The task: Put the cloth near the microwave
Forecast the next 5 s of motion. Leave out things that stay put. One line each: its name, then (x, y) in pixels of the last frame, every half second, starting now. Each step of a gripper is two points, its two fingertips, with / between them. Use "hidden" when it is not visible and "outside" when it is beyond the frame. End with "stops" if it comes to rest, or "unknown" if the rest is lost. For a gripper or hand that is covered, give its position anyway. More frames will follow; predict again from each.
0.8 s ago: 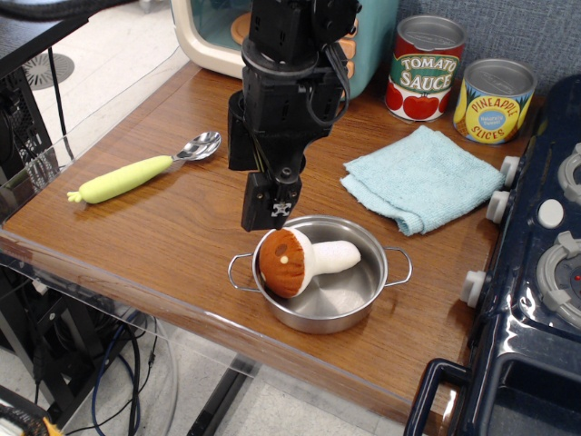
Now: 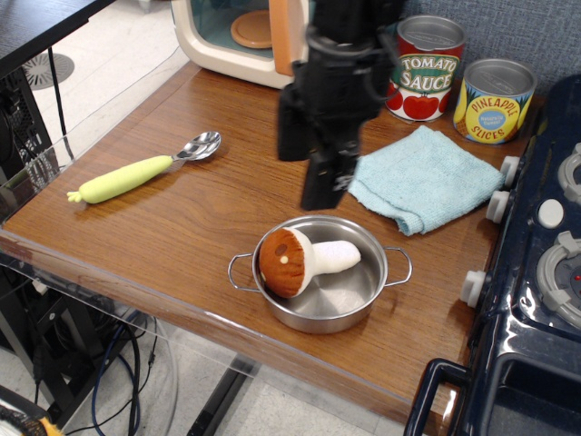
light blue cloth: (421, 180) (421, 180) (421, 180) (421, 180) (421, 180) (382, 173) (325, 156) (269, 139) (225, 125) (206, 119) (199, 118)
spoon with green handle: (143, 170) (143, 170) (143, 170) (143, 170) (143, 170) (143, 170) (141, 168) (138, 166) (134, 164) (129, 163) (126, 163)
black robot gripper: (290, 159)/(318, 208) (353, 144)/(383, 187) (398, 156)/(427, 194) (409, 168)/(437, 204) (410, 169)/(437, 208) (370, 160)/(397, 197) (310, 143)/(340, 176) (251, 126)/(285, 155) (204, 112)/(241, 138) (182, 108)/(221, 133) (175, 97)/(216, 121)

